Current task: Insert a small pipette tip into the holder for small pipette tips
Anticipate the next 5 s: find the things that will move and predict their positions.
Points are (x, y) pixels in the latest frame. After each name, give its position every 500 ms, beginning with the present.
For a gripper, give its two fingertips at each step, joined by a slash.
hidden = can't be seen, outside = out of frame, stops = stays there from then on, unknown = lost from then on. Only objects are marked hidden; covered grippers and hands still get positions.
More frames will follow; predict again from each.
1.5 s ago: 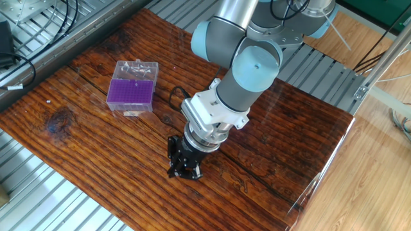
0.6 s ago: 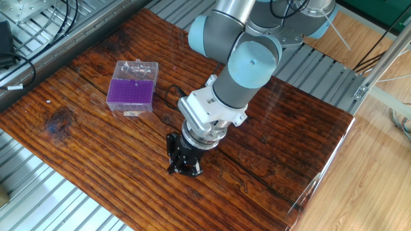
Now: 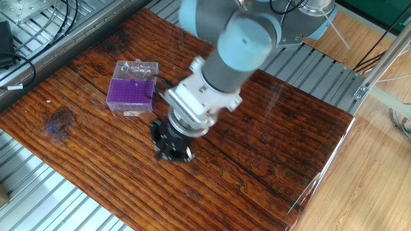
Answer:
gripper: (162, 160)/(162, 160) (144, 138)/(144, 138) (134, 116)/(134, 116) (118, 104)/(117, 104) (110, 101)/(110, 102) (108, 95)/(108, 95) (112, 90)/(112, 90) (115, 87)/(115, 87) (116, 85)/(116, 85) (113, 84)/(113, 84) (109, 83)/(109, 83)

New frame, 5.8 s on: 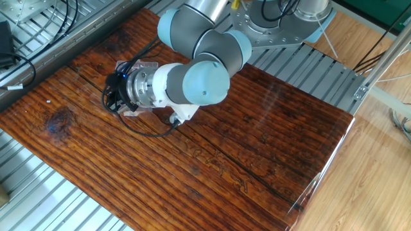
gripper: (110, 90)/(110, 90) (110, 90)/(110, 90) (112, 89)/(112, 90) (114, 89)/(114, 89) (114, 89)/(114, 89) (113, 89)/(113, 89) (113, 89)/(113, 90) (114, 90)/(114, 90) (115, 91)/(115, 91) (117, 92)/(116, 93) (120, 90)/(115, 95)

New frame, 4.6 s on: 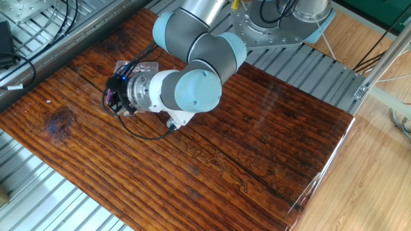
gripper: (117, 92)/(116, 93) (120, 90)/(115, 95) (121, 90)/(115, 96) (118, 89)/(112, 96) (112, 84)/(105, 91) (107, 79)/(100, 86) (106, 79)/(100, 83) (108, 76)/(101, 79) (115, 73)/(108, 76) (137, 74)/(136, 74) (158, 98)/(158, 98)

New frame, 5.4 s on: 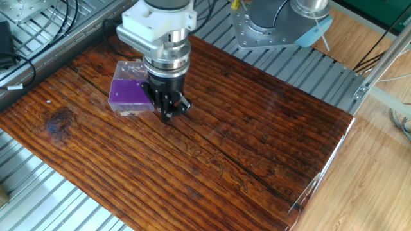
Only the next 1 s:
gripper: (167, 118)/(167, 118) (167, 128)/(166, 128) (163, 132)/(162, 132)

